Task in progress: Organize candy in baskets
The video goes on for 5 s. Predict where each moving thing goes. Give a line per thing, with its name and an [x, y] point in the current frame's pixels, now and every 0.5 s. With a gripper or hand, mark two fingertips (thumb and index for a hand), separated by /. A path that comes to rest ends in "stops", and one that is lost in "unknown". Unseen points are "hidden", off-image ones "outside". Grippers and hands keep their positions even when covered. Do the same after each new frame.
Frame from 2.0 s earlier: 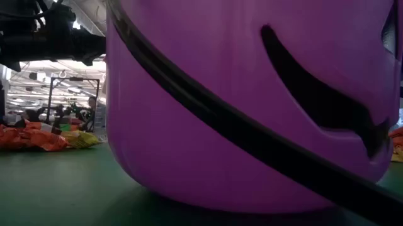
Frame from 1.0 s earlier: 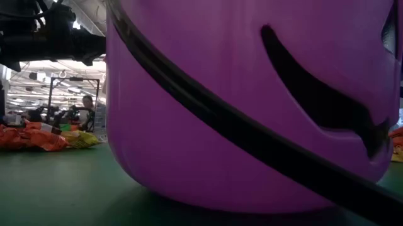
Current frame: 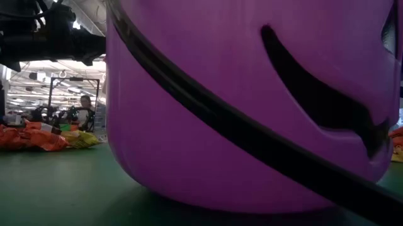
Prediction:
red candy packet: [37, 132] [37, 132] [37, 132] [37, 132] [37, 132] [37, 132] [37, 132] [37, 132] [37, 132] [37, 132] [40, 125]
left gripper: [154, 53]/[154, 53] [154, 51]/[154, 51] [145, 70]/[145, 70] [131, 95]/[131, 95] [122, 100]/[122, 100] [100, 105]/[102, 104] [69, 110]/[74, 108] [38, 127]/[50, 126] [22, 137]/[42, 134] [27, 139]/[42, 137] [42, 129]/[50, 127]

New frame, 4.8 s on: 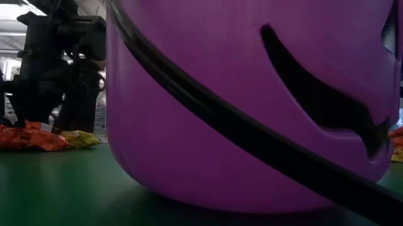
red candy packet: [37, 132] [45, 113] hidden hidden hidden hidden hidden hidden hidden hidden hidden
left gripper: [30, 139]/[42, 137] [59, 113]/[64, 111] outside outside outside outside outside outside [107, 57]/[110, 54] [56, 85]/[62, 81] [35, 117]/[41, 114]

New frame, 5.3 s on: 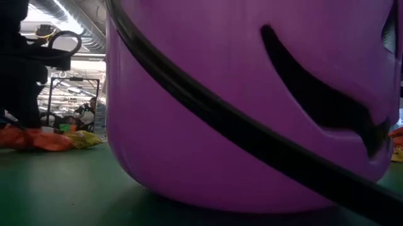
orange candy packet: [49, 140] [64, 141] [64, 141] [65, 141] [70, 142] [86, 120] hidden hidden hidden hidden hidden
left gripper: [33, 136]/[38, 133] [52, 114]/[59, 108] [63, 116]/[72, 112] [57, 139]/[72, 132] [56, 149]/[70, 140] [80, 121]/[88, 114] outside outside outside outside outside

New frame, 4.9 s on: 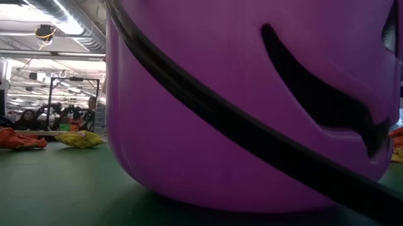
human hand: outside outside outside outside outside outside [75, 84]/[72, 79] [35, 129]/[29, 131] outside outside outside

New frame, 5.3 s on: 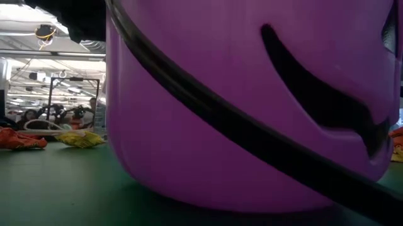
yellow candy packet: [80, 139] [80, 139] [80, 139] [80, 139] [80, 139] [80, 139] [80, 139] [84, 139] [95, 118] hidden hidden
left gripper: [142, 50]/[142, 50] [142, 51]/[142, 51] [136, 59]/[137, 58] [130, 68]/[132, 67] [116, 81]/[120, 78] [82, 104]/[88, 100] [73, 126]/[79, 121] [72, 145]/[78, 137] [91, 121]/[96, 115] outside outside
human hand: outside outside outside outside [76, 129]/[69, 130] outside outside outside [44, 130]/[35, 131] [37, 130]/[27, 131] [24, 129]/[13, 126]

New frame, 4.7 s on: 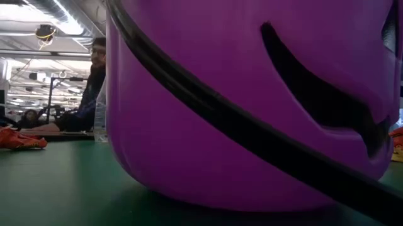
human hand: [31, 130]/[21, 131] [19, 128]/[8, 123] [32, 128]/[23, 127] [31, 128]/[21, 130] [10, 128]/[3, 127] outside outside outside outside outside outside

